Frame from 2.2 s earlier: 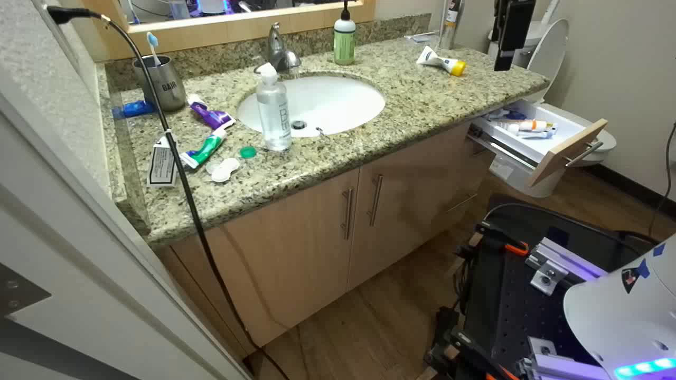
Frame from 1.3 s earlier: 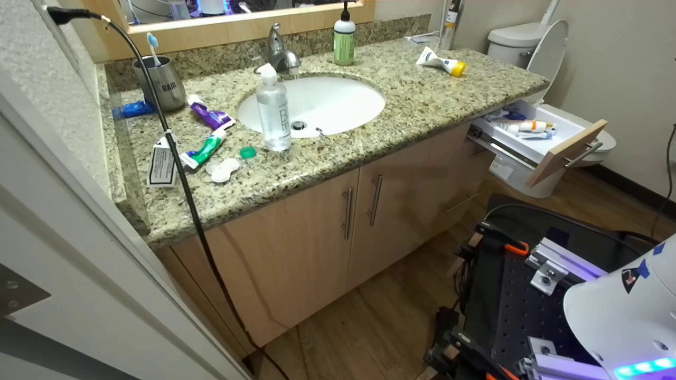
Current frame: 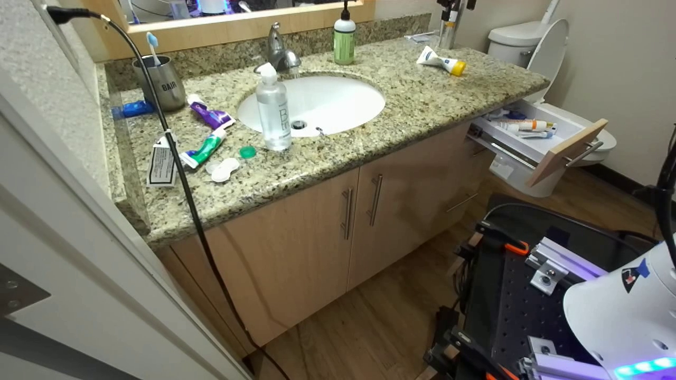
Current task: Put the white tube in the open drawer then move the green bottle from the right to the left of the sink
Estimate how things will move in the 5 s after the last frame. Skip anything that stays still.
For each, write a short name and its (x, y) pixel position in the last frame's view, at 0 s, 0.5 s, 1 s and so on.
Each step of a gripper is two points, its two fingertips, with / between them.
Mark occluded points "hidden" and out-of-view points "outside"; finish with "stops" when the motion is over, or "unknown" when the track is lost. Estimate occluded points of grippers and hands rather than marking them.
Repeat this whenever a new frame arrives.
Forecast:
white tube with yellow cap: (440, 62) (440, 62) (440, 62) (440, 62) (440, 62) (440, 62) (439, 55) (433, 27) hidden (548, 3) (579, 20)
gripper: (469, 7)/(447, 18) (473, 42)/(451, 53) (465, 42)/(443, 52) (469, 42)/(446, 53) (459, 45)/(439, 58) (464, 58)/(446, 72) (456, 65)/(447, 71) (449, 37)/(440, 42) outside outside (598, 7)/(602, 16)

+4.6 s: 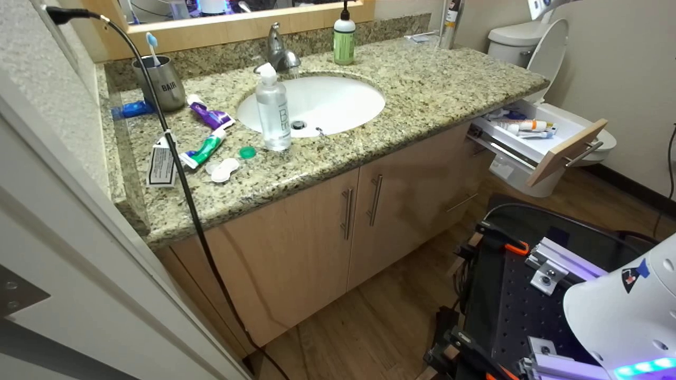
white tube with yellow cap: (548, 3) (585, 24) (596, 42) (575, 87) (555, 132) (552, 138) stops
gripper: outside (601, 10)/(604, 19) (611, 26)/(615, 34) (600, 43)/(605, 52) (568, 56)/(569, 74) (537, 31)/(532, 46) (485, 11)/(472, 23) (469, 18)/(453, 27) (414, 9)/(392, 7) outside (336, 12)/outside

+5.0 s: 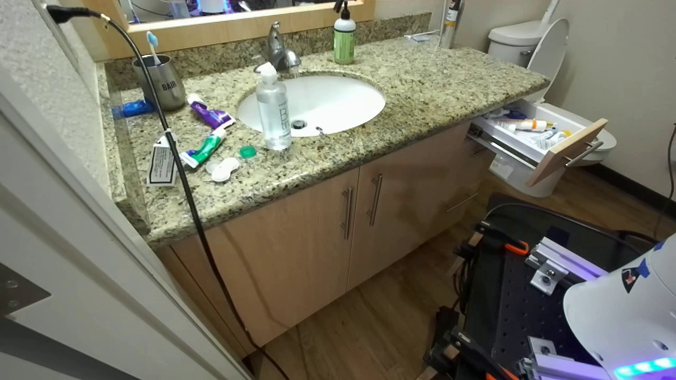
gripper: (336, 12)/outside outside outside (299, 6)/outside outside (290, 18)/outside (281, 18)/outside (276, 18)/outside (286, 29)/(260, 3) (312, 48)/(285, 31) (330, 38)/(303, 26)

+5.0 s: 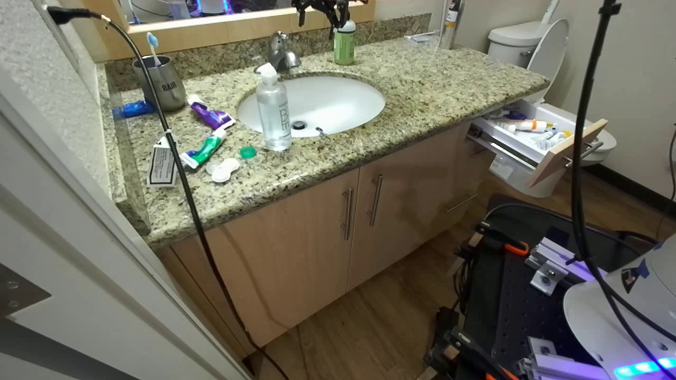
gripper: (330, 38)/(303, 26) outside outside outside outside outside/(360, 0) outside outside outside/(349, 6) outside/(353, 5) outside/(352, 9)

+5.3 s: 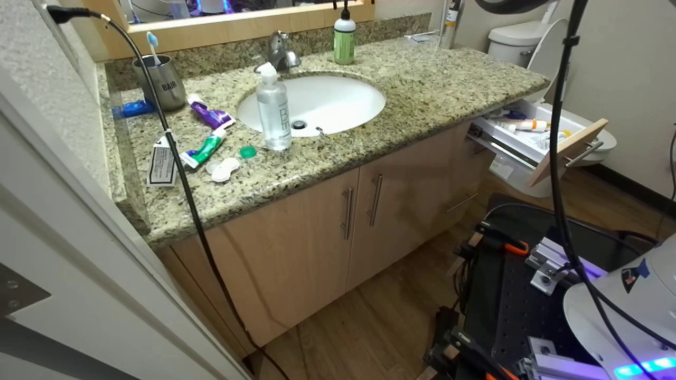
gripper: (372, 3)/(338, 9) (370, 2)/(336, 6) (370, 2)/(336, 6) (374, 7)/(342, 13) (370, 2)/(339, 7) outside (362, 22)/(335, 14) outside outside (349, 9)/outside outside

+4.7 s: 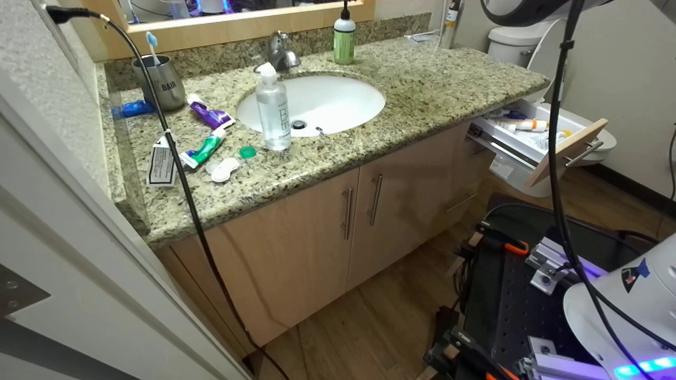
green pump bottle: (344, 39) (344, 39) (345, 40) (345, 40) (343, 40) (339, 35) (328, 16) hidden hidden (281, 3) (245, 6)
gripper: (348, 0)/outside outside (354, 22)/(357, 5) (352, 17)/(354, 6) (351, 10)/(351, 8) (351, 10)/(351, 8) outside outside outside outside outside

